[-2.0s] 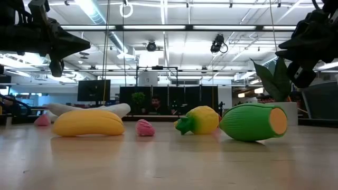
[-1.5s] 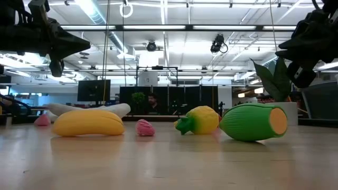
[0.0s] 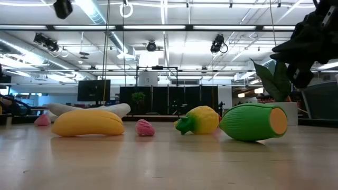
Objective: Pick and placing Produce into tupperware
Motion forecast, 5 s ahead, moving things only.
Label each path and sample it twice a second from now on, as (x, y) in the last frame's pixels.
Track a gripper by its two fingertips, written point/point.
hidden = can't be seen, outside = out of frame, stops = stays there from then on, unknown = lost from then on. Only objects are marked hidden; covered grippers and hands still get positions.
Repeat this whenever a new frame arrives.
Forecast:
yellow toy banana bunch: (88, 123) (88, 123) (88, 123) (88, 123) (88, 123) (89, 123) (91, 122) (137, 85) (234, 16) hidden hidden
robot's left gripper: outside (109, 38)/(108, 26) (95, 97)/(89, 86) (107, 93)/(102, 78) (106, 98)/(103, 83) (97, 132)/(92, 126) (96, 140)/(92, 138) (146, 84)/(144, 76) outside outside outside
robot's right gripper: (272, 51)/(270, 57) (269, 8)/(267, 15) (262, 47)/(261, 54) (257, 42)/(257, 48) outside (201, 3)/(207, 11) (200, 6)/(208, 16) outside/(222, 7) outside/(248, 4) outside/(260, 1) outside/(261, 3)

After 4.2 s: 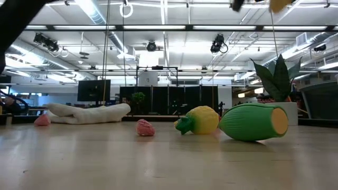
robot's left gripper: outside outside outside outside (291, 33)/(303, 15) (254, 52)/(243, 40) (241, 71)/(241, 67) (164, 60)/(163, 55) (165, 58)/(165, 54) (157, 24)/(156, 18) outside
robot's right gripper: outside/(255, 1) outside/(261, 2) outside/(261, 3) outside/(260, 4) outside/(261, 6) (260, 14)/(262, 21) (275, 14)/(273, 28) (248, 47)/(246, 52) (224, 84)/(216, 86) (214, 86)/(209, 87) (203, 99)/(199, 99)

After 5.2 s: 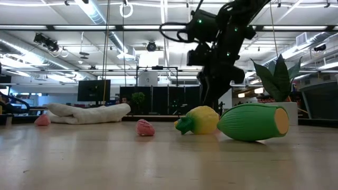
round red toy fruit: (214, 120) (214, 120) (222, 86) (230, 52) (322, 37) hidden hidden hidden hidden hidden hidden
robot's left gripper: (87, 4)/outside (75, 18)/(76, 14) (75, 19)/(75, 15) (76, 20)/(76, 17) (85, 19)/(86, 16) (86, 18)/(86, 15) (86, 18)/(86, 15) (93, 16)/(94, 13) (98, 14)/(99, 10) stops
robot's right gripper: (204, 110)/(201, 108) (205, 117)/(202, 114) (204, 115)/(204, 115) (216, 50)/(216, 50) (295, 23)/(295, 23) outside outside outside outside outside outside

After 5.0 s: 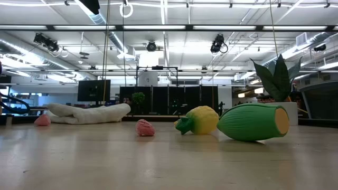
slim yellow toy vegetable: (186, 125) (186, 125) (186, 125) (186, 125) (186, 124) (186, 124) (185, 124) (187, 91) (195, 50) hidden hidden
robot's left gripper: (98, 14)/(99, 10) (98, 14)/(99, 10) (101, 13)/(103, 8) (103, 13)/(105, 7) (103, 13)/(105, 7) (103, 13)/(105, 7) (103, 13)/(105, 7) (103, 13)/(105, 7) (105, 11)/(108, 5) (112, 7)/(115, 0) (113, 10)/(116, 3)
robot's right gripper: outside outside outside/(259, 6) (212, 60)/(220, 66) (191, 104)/(200, 106) (179, 120)/(188, 121) (183, 126)/(189, 126) (178, 101)/(178, 101) (252, 24)/(252, 24) outside outside

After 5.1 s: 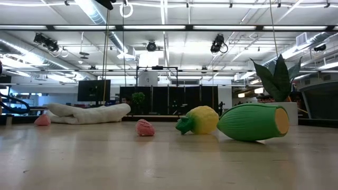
pink cone-shaped toy fruit: (42, 120) (42, 120) (42, 120) (42, 120) (42, 120) (43, 120) (45, 121) (91, 86) hidden hidden hidden
robot's left gripper: (113, 10)/(116, 3) (112, 10)/(116, 3) (110, 26)/(111, 19) (55, 54)/(60, 54) (23, 102)/(33, 102) (36, 113)/(47, 114) (38, 120)/(50, 120) (68, 113)/(69, 113) outside outside outside
robot's right gripper: outside outside outside (263, 6)/(269, 19) (256, 16)/(262, 27) (255, 16)/(261, 27) (251, 19)/(258, 30) (251, 19)/(257, 30) (244, 26)/(250, 33) (265, 39)/(271, 40) (275, 32)/(277, 35)

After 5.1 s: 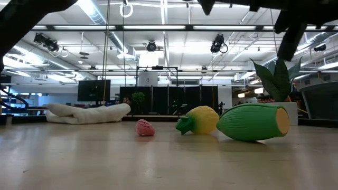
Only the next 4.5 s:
robot's left gripper: outside outside outside outside outside (255, 19)/(261, 3) (144, 45)/(145, 26) (137, 14)/outside outside outside
robot's right gripper: (275, 30)/(276, 34) (273, 29)/(274, 33) (273, 30)/(274, 33) (272, 30)/(274, 33) (273, 29)/(274, 33) (276, 28)/(276, 33) (285, 36)/(279, 42) (288, 73)/(270, 76) (244, 54)/(227, 61) (219, 94)/(203, 96)

